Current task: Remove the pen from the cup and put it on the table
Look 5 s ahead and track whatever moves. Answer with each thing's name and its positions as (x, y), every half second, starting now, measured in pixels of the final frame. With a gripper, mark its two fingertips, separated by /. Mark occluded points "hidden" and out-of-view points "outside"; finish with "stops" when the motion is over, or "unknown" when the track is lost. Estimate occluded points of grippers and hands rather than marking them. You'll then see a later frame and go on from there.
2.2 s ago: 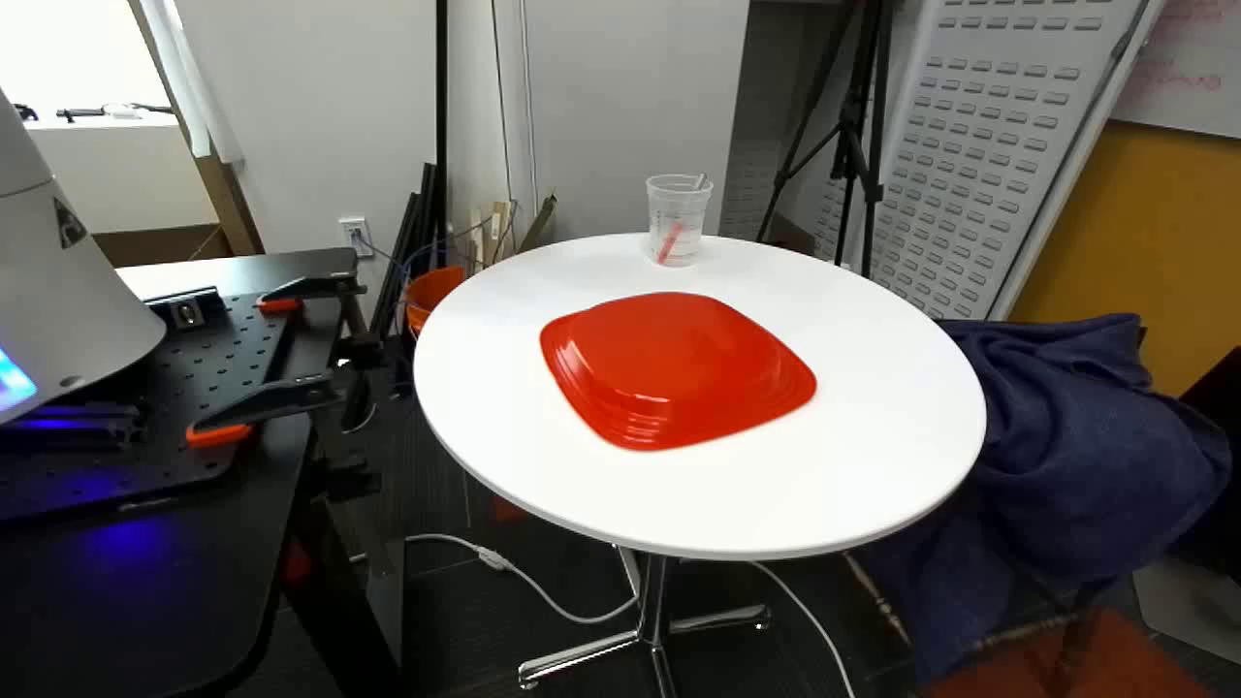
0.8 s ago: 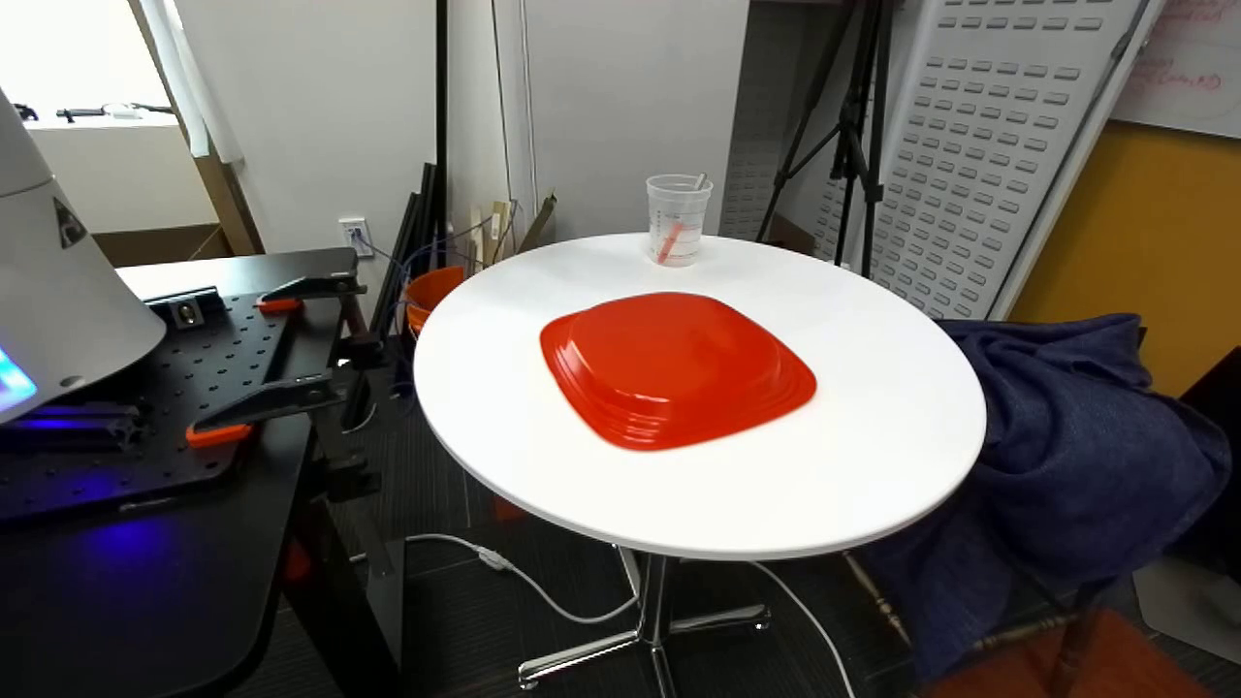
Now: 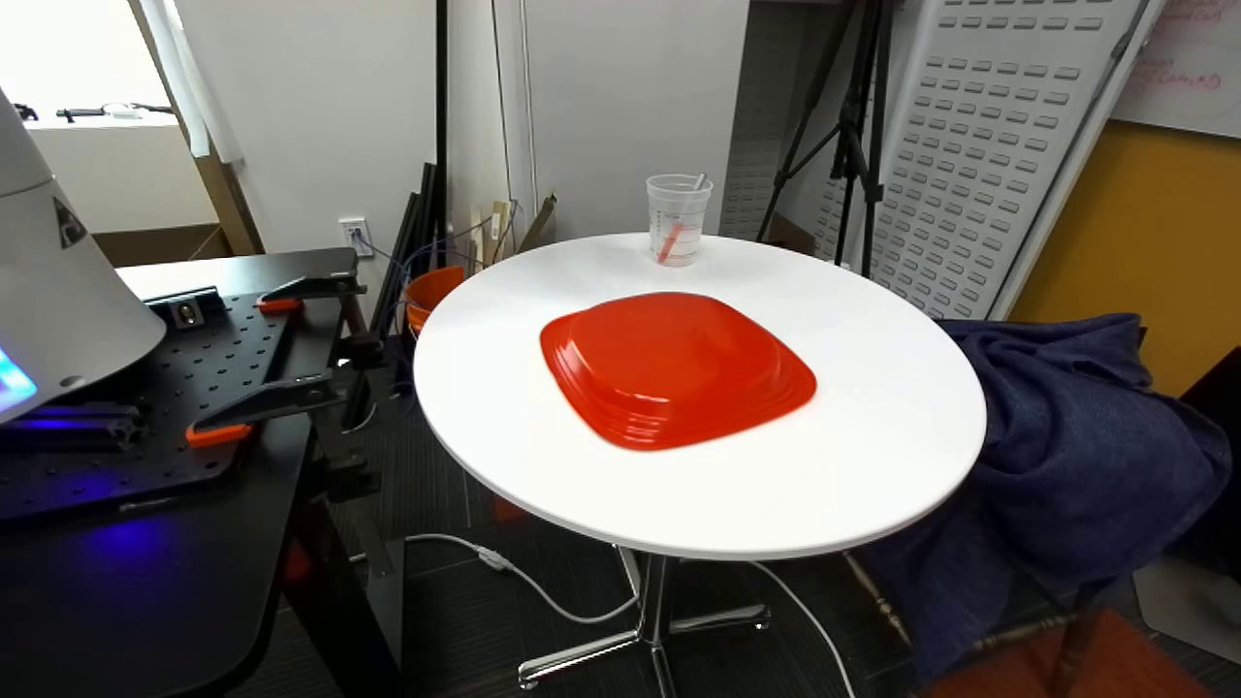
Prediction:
gripper: outside (684, 29)/(629, 24) (691, 68)/(638, 59) (706, 100)/(655, 89) (708, 115)/(659, 103) (704, 126)/(655, 113) (695, 154)/(660, 143) (710, 166)/(675, 155) (719, 174)/(691, 166) (712, 171)/(690, 165) (706, 169)/(686, 163)

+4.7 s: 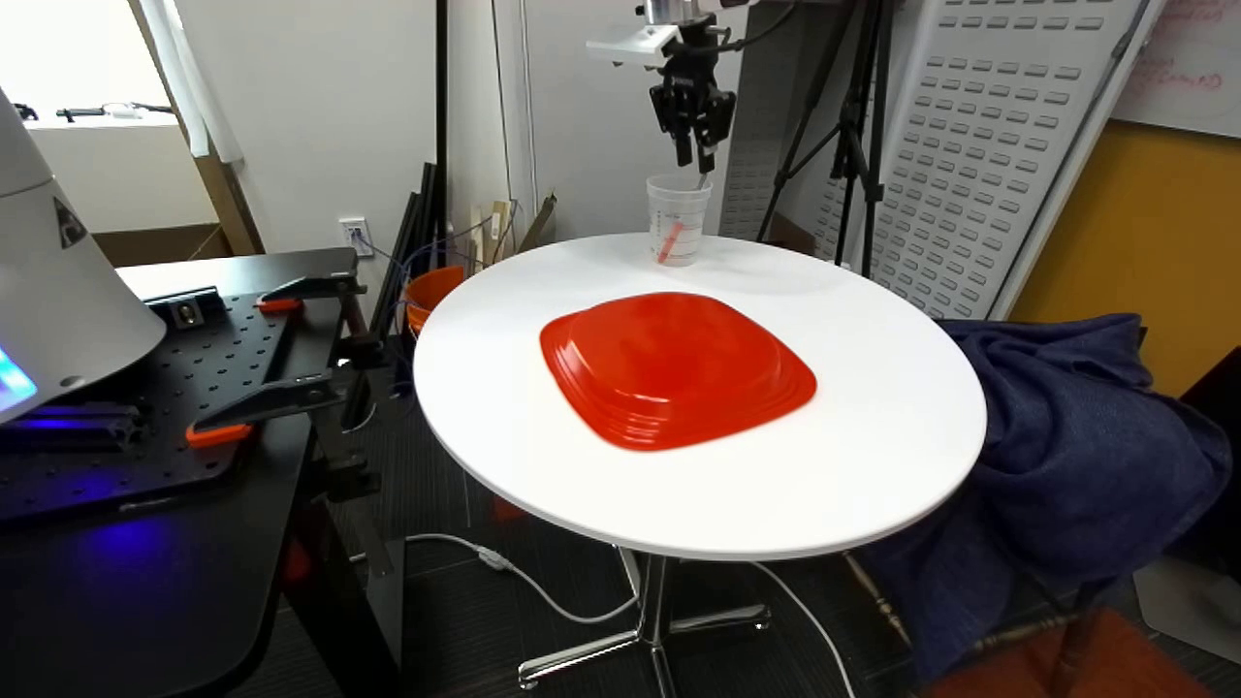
orange and grey marker pen: (681, 219) (681, 219) (681, 219) (682, 219) (685, 219) (681, 218) (676, 213) (680, 206) (688, 190) (690, 157) (691, 136)
gripper: (708, 169)/(687, 163) (705, 171)/(688, 166) (702, 183)/(685, 177) (706, 195)/(690, 188) (706, 200)/(699, 197) (700, 198)/(695, 195) (692, 194)/(687, 192) (700, 179)/(694, 178) (704, 158)/(699, 158) (701, 129)/(696, 129) (703, 97)/(697, 98)

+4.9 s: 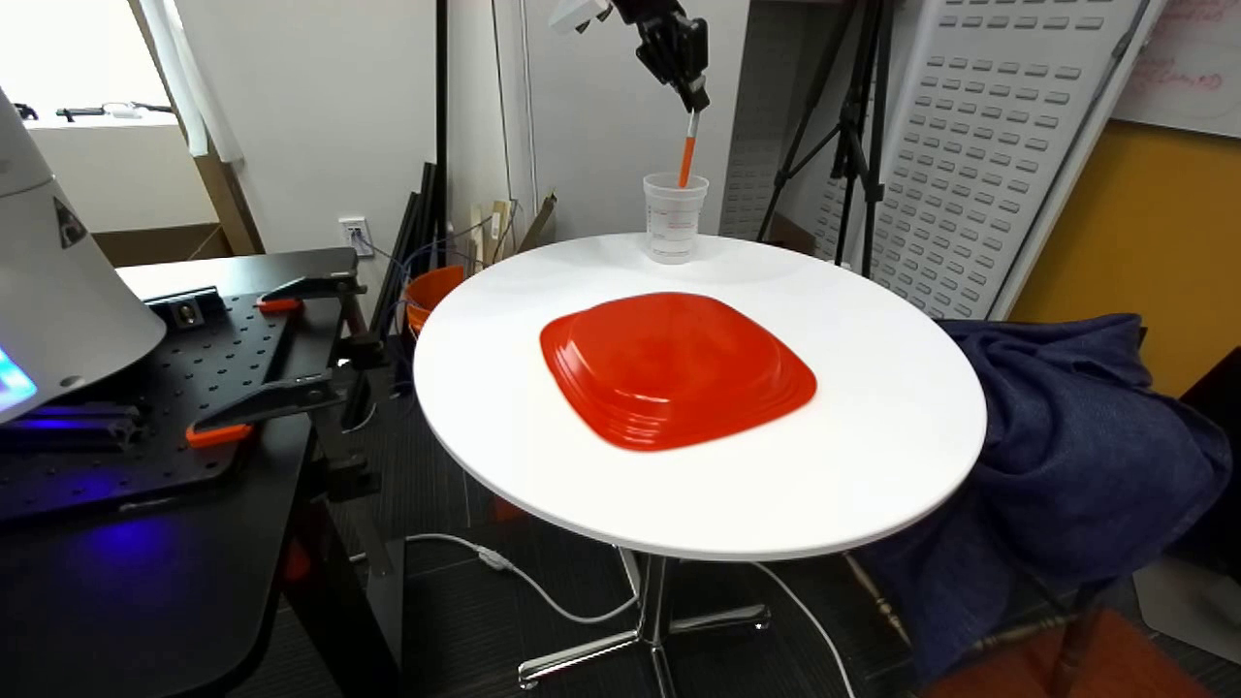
orange and grey marker pen: (690, 142) (692, 123) (685, 134) (671, 149) (652, 167) (617, 189) (591, 203) (591, 200) (611, 202) (597, 206) (593, 242)
gripper: (702, 105)/(697, 106) (703, 84)/(698, 85) (697, 95)/(693, 95) (685, 116)/(682, 115) (666, 137)/(664, 135) (631, 169)/(630, 165) (600, 191)/(600, 186) (608, 183)/(609, 178) (631, 192)/(631, 187) (617, 198)/(617, 192) (607, 202)/(607, 197)

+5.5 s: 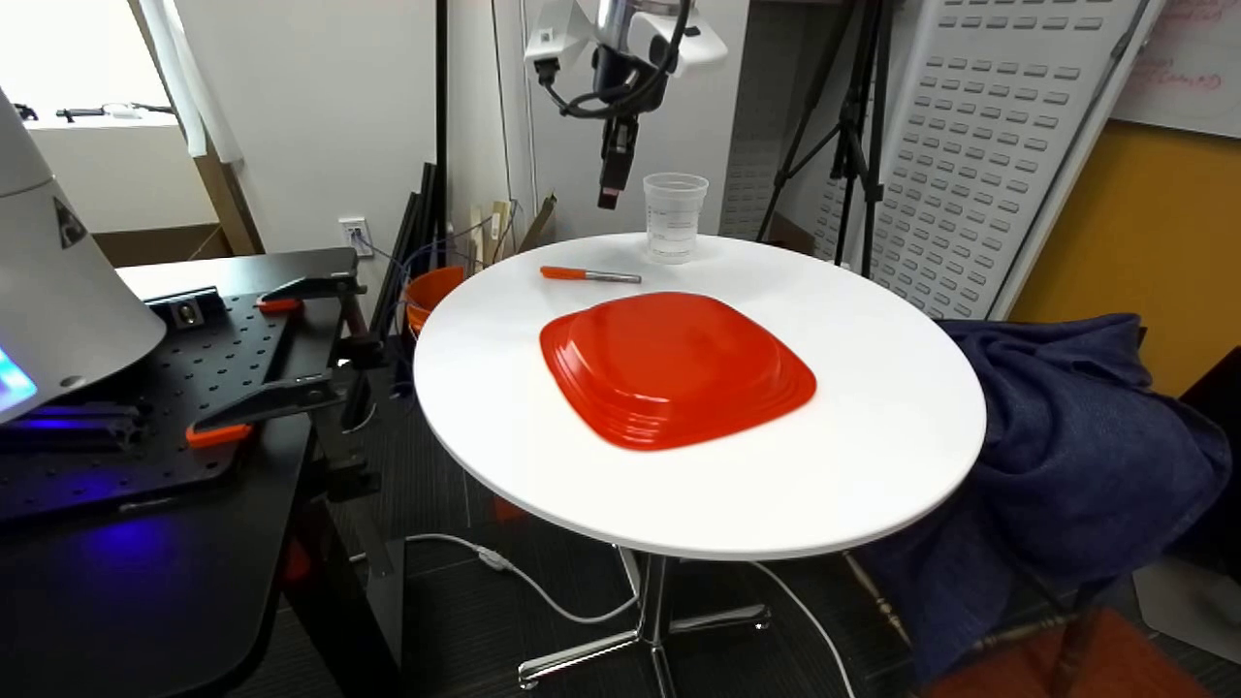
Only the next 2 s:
gripper: (608, 207)/(609, 186) (612, 208)/(612, 169) (611, 204)/(612, 166) (614, 173)/(617, 144) (629, 141)/(631, 118)

